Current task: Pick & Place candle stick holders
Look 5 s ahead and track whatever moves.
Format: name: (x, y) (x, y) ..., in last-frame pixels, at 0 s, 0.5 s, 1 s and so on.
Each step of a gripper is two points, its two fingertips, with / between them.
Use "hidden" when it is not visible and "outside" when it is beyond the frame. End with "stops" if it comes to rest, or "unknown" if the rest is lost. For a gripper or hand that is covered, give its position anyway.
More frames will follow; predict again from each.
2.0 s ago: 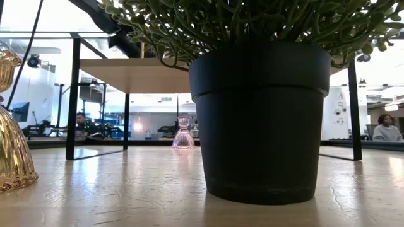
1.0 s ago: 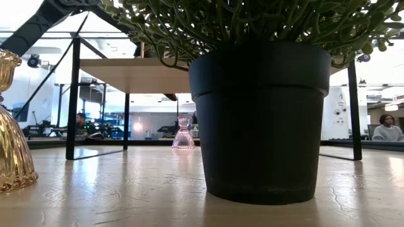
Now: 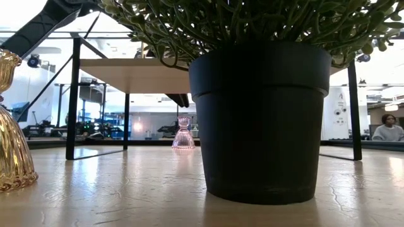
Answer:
pink glass candlestick holder: (183, 133) (183, 133) (181, 134) (178, 134) (179, 134) (178, 134) (174, 134) (171, 134) (172, 133) (179, 129) (171, 121)
robot's left gripper: (184, 97)/(180, 97) (185, 102)/(181, 103) (185, 109)/(181, 110) (183, 112)/(179, 113) (184, 111)/(180, 112) (184, 112)/(179, 113) (180, 113)/(175, 115) (176, 116)/(172, 117) (175, 116)/(174, 117) (178, 106)/(177, 106) (170, 104)/(169, 104)

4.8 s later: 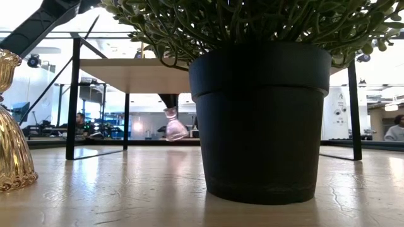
pink glass candlestick holder: (175, 125) (166, 115) hidden hidden (93, 66) (73, 62) (70, 46) (83, 28) hidden hidden hidden
robot's left gripper: (174, 103)/(173, 103) (164, 95)/(163, 96) (147, 71)/(147, 71) (118, 57)/(118, 57) (95, 51)/(95, 50) (76, 51)/(76, 50) (74, 36)/(75, 34) (78, 17)/(78, 15) outside outside outside

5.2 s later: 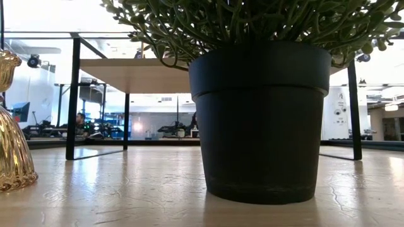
robot's left gripper: outside outside outside outside outside outside outside outside (112, 12)/(117, 8) (107, 31)/(115, 29) (101, 34)/(107, 31)

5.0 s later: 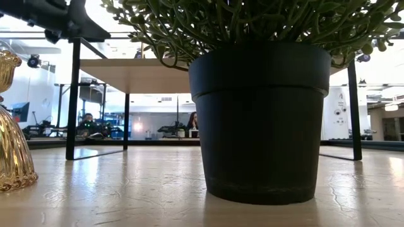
robot's left gripper: (101, 34)/(107, 31) (93, 44)/(99, 42) stops
robot's right gripper: outside outside (208, 7)/(213, 12) (199, 21)/(205, 26) (194, 31)/(200, 36) (194, 37)/(200, 41) (195, 44)/(201, 47) (194, 45)/(202, 50) (194, 45)/(203, 50) (191, 43)/(206, 50) (196, 28)/(210, 38)

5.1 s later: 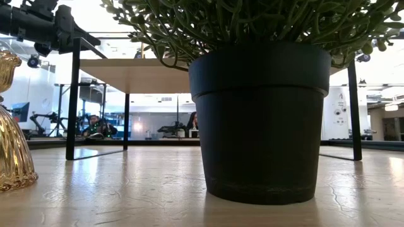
robot's right gripper: (198, 27)/(211, 37) (224, 13)/(234, 24) (239, 28)/(245, 35) (262, 20)/(262, 23) outside outside outside outside outside outside outside

